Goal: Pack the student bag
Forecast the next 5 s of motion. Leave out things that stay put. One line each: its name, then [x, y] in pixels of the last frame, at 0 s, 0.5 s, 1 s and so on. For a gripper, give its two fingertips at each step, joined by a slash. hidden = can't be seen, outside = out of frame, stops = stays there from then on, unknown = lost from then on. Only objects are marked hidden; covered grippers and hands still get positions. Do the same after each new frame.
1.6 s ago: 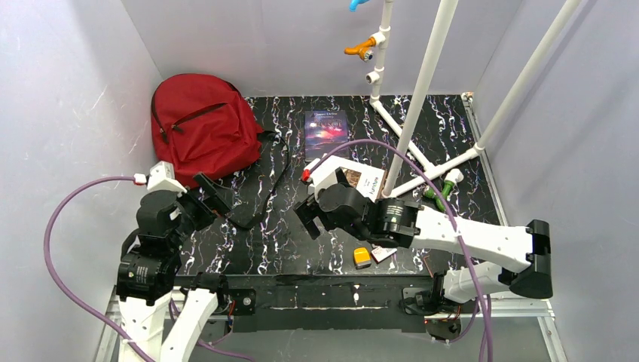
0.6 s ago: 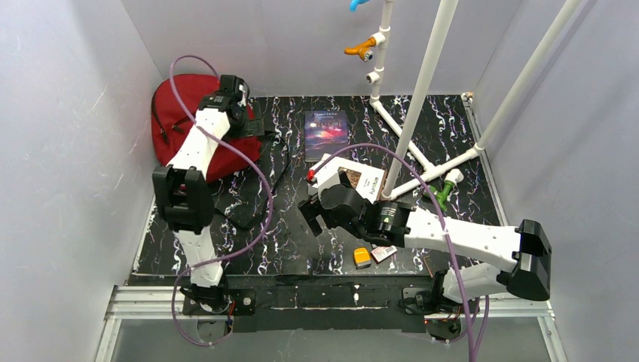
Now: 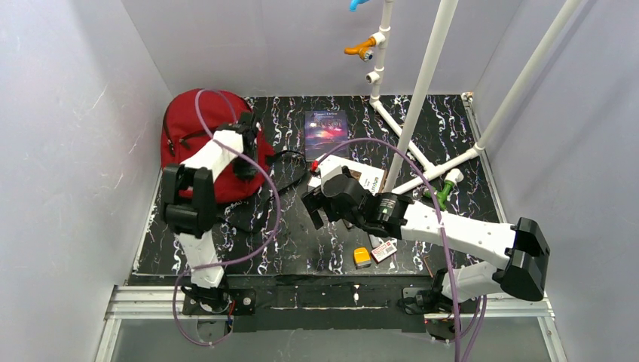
red backpack: [215, 146] [222, 166] [228, 186] [233, 195] [235, 191] [237, 181] [248, 142] [261, 149] [271, 183] [271, 185] [265, 184]
left gripper: [248, 177]/[253, 172] [245, 195]/[256, 187] [242, 213]/[259, 203] [235, 208]/[255, 184] [231, 183]/[247, 155] [233, 161]/[242, 150] [236, 158]/[244, 152] [247, 172]/[255, 160] [263, 182]/[272, 160] [247, 221]/[264, 210] [259, 206]/[277, 195]
right gripper: [304, 198]/[318, 228] [290, 192]/[304, 220] [276, 185]/[290, 212] [280, 187]/[292, 214] [294, 191]/[303, 219] [302, 188]/[311, 217] [316, 182]/[324, 210] [322, 179]/[329, 207] [322, 178]/[329, 207] [312, 182]/[319, 212] [300, 182]/[305, 208]

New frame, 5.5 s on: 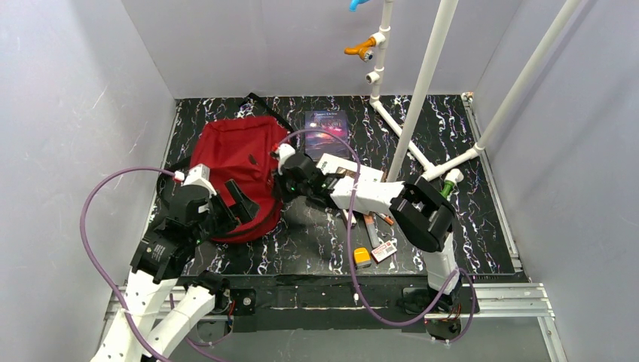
red backpack: [238, 179] [257, 188] stops
left gripper: [237, 226]/[256, 213] [259, 205]/[276, 197] [247, 193]/[264, 181] [265, 186]/[284, 178] [273, 180]/[292, 172] [275, 174]/[292, 166] [267, 173]/[287, 163] [259, 198]/[283, 187] [274, 229]/[293, 219] [277, 239]/[296, 228] [275, 241]/[293, 230]
right gripper: [276, 180]/[281, 200] [300, 170]/[304, 192] [298, 174]/[301, 190] [298, 182]/[300, 188] [298, 191]/[300, 196] [296, 203]/[299, 208] [296, 212]/[299, 216] [302, 207]/[305, 212] [307, 200]/[310, 208] [297, 199]/[301, 205] [289, 201]/[293, 206]

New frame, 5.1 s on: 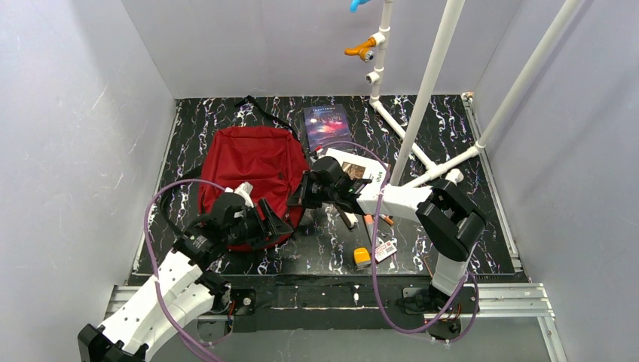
red backpack: [254, 187] [254, 186] [254, 185] [254, 183] [258, 173] [257, 175] [257, 176] [257, 178] [259, 180] [261, 180] [257, 183]
left gripper: [275, 241]/[293, 230] [279, 232]/[293, 224] [281, 222]/[292, 219] [282, 215]/[289, 215] [266, 222]/[272, 221] [269, 225]/[275, 223] [275, 224]/[281, 222] [279, 224]/[284, 222] [260, 220]/[265, 217] [232, 212]/[237, 208] [222, 209]/[233, 201]
right gripper: [289, 201]/[293, 206] [288, 199]/[291, 204] [288, 196]/[291, 201] [289, 191]/[292, 196] [301, 166]/[305, 172] [295, 163]/[299, 172] [287, 183]/[296, 195] [281, 202]/[291, 212] [295, 184]/[299, 189] [299, 173]/[302, 177] [276, 178]/[279, 182]

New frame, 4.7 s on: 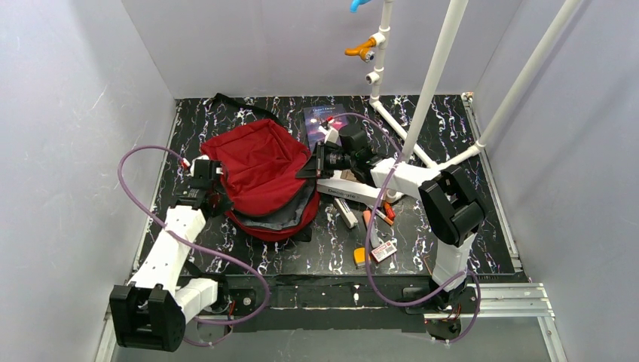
red backpack: [261, 180] [254, 186] stops
white furniture book: [353, 178] [353, 178] [353, 178] [353, 178] [353, 178] [353, 177] [353, 175] [350, 172] [342, 160] [318, 177] [309, 191]
left gripper: [222, 209]/[227, 204] [222, 208]/[237, 199] [234, 209]/[253, 201] [251, 210]/[270, 204] [246, 216]/[266, 211] [242, 222]/[262, 217] [241, 225]/[262, 219] [243, 225]/[264, 220] [244, 225]/[265, 220] [257, 217]/[282, 195] [274, 218]/[285, 173]
right gripper: [297, 174]/[300, 178] [261, 182]/[264, 186] [263, 178]/[270, 182] [283, 169]/[295, 173] [321, 173]/[344, 180] [343, 176]/[372, 185] [345, 174]/[371, 184] [349, 171]/[362, 181] [343, 157]/[348, 169] [331, 175]/[329, 187] [331, 185]/[329, 200]

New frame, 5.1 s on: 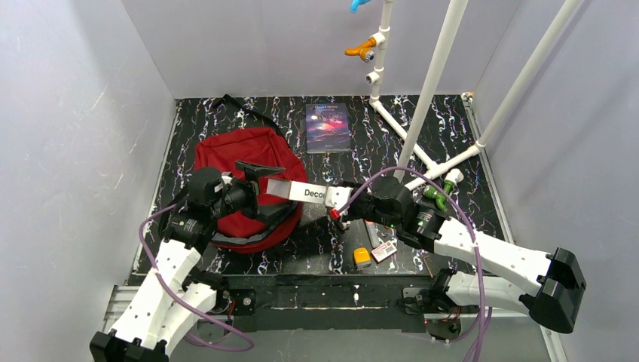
white furniture book: [308, 193] [296, 185] [284, 178] [272, 174] [297, 207] [314, 233] [315, 241] [317, 240] [328, 221] [347, 220] [328, 228]
left gripper: [276, 218]/[286, 170] [268, 208]/[278, 173] [260, 198]/[271, 176] [253, 194]/[264, 181] [271, 218]/[281, 210] [281, 237]/[290, 231] [280, 242]/[289, 237] [273, 243]/[283, 238] [239, 230]/[255, 219] [269, 226]/[285, 208] [256, 202]/[265, 197]
right gripper: [330, 186]/[329, 201] [327, 203]/[334, 217] [324, 220]/[339, 232] [322, 231]/[344, 241] [331, 210]/[355, 219] [331, 211]/[348, 211] [324, 244]/[332, 232] [324, 239]/[333, 229] [329, 218]/[338, 211] [343, 217]/[352, 211] [327, 223]/[336, 217]

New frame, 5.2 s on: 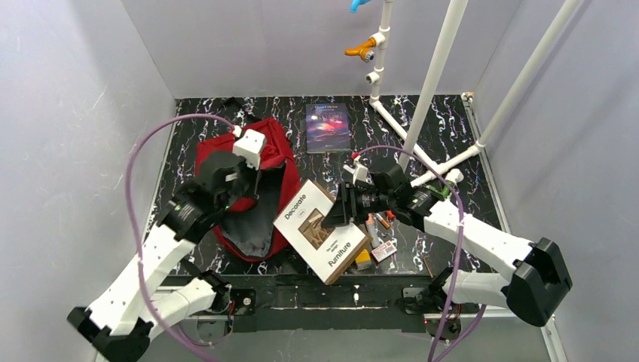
red backpack: [250, 189] [266, 203] [260, 190] [253, 183] stops
white furniture book: [321, 231] [298, 218] [276, 200] [266, 193] [268, 195] [270, 197] [265, 191] [261, 184] hidden hidden hidden
left gripper: [250, 194]/[257, 193] [273, 190]/[280, 186] [271, 192]/[278, 188] [270, 193]/[277, 189] [271, 193]/[278, 189] [272, 193]/[279, 189] [272, 193]/[279, 189] [272, 193]/[279, 189] [269, 192]/[276, 188] [265, 190]/[271, 186] [264, 190]/[271, 186]
right gripper: [321, 225]/[330, 219] [298, 210]/[307, 210] [290, 182]/[296, 188] [289, 174]/[296, 184] [290, 188]/[302, 199] [291, 201]/[309, 212] [288, 198]/[304, 208] [286, 195]/[300, 204] [293, 182]/[302, 196] [302, 164]/[307, 186] [313, 148]/[318, 169]

